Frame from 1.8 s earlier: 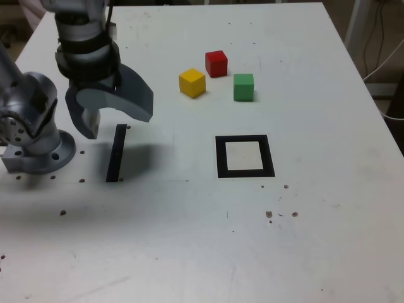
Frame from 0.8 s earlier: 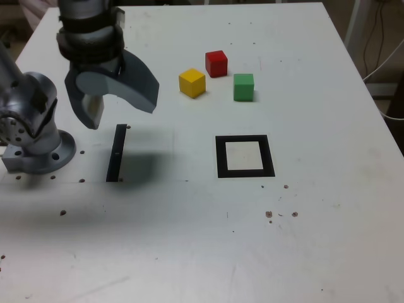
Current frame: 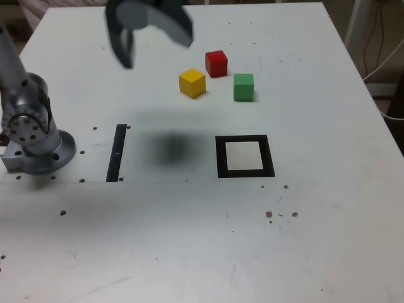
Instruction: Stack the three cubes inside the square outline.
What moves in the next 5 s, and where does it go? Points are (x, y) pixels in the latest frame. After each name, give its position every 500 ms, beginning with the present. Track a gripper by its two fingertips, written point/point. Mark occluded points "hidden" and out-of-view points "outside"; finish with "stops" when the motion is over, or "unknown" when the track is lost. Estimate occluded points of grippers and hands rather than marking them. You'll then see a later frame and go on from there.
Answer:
red cube: (217, 64) (217, 64) (217, 64) (217, 64) (217, 64) (217, 64) (216, 64) (214, 64) (215, 65) (222, 56) (230, 39)
gripper: (194, 61)/(135, 59) (209, 30)/(156, 28) (227, 14)/(179, 13) (230, 29)/(185, 26) (238, 50)/(195, 47) (238, 69)/(199, 66) (232, 73)/(202, 72) (216, 70)/(205, 69) (218, 69)/(210, 69) (221, 67)/(214, 67) (239, 34)/(230, 35)

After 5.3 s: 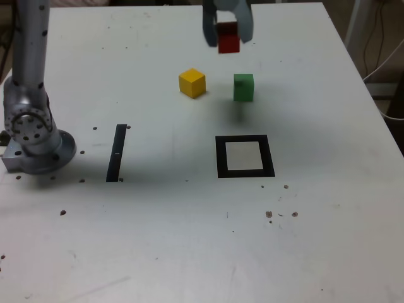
red cube: (228, 38) (213, 81) (223, 122) (230, 136) (237, 141) (240, 145) stops
gripper: (233, 41)/(222, 41) (218, 85)/(206, 84) (227, 126)/(215, 125) (235, 141)/(223, 140) (243, 145)/(231, 144) (248, 151)/(233, 149) (281, 153)/(226, 145) (278, 147)/(223, 140) (269, 123)/(215, 116) (244, 78)/(192, 78) (225, 59)/(183, 72)

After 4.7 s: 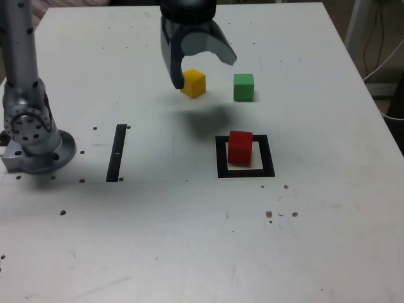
yellow cube: (193, 83) (193, 83) (193, 83) (194, 84) (193, 85) (195, 82) (204, 81) (215, 92) (227, 104) (236, 122) (240, 128)
gripper: (228, 75)/(180, 80) (220, 59)/(182, 72) (212, 70)/(179, 81) (209, 82)/(182, 91) (198, 89)/(182, 94) (189, 90)/(183, 92) (197, 79)/(192, 80) (203, 82)/(198, 82) (222, 110)/(218, 109) (232, 131)/(225, 129) (245, 138)/(231, 135)

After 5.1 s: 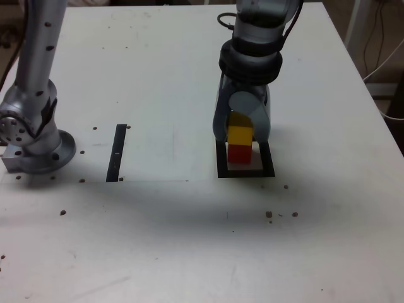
green cube: hidden hidden hidden (244, 87) (244, 87) (244, 87) (244, 87) (244, 87) (244, 87) (240, 88) (235, 80)
gripper: (247, 137)/(231, 135) (263, 141)/(228, 134) (275, 139)/(221, 128) (277, 132)/(220, 121) (261, 82)/(207, 76) (266, 79)/(216, 74) (269, 87)/(224, 82) (269, 95)/(229, 91) (245, 92)/(230, 90) (238, 93)/(231, 92) (235, 86)/(230, 86)

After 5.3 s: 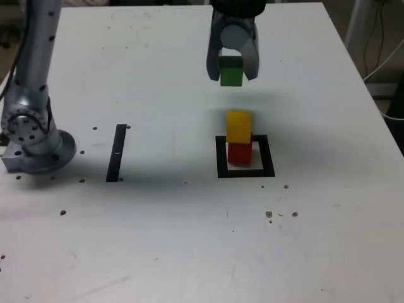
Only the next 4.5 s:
green cube: (231, 71) (228, 82) (229, 100) (233, 107) (237, 110) stops
gripper: (229, 75)/(224, 75) (227, 85)/(221, 84) (228, 105)/(221, 104) (240, 119)/(224, 116) (278, 121)/(226, 111) (277, 119)/(219, 106) (252, 96)/(189, 87) (173, 114)/(112, 102) (155, 145)/(98, 134) (141, 150)/(85, 138)

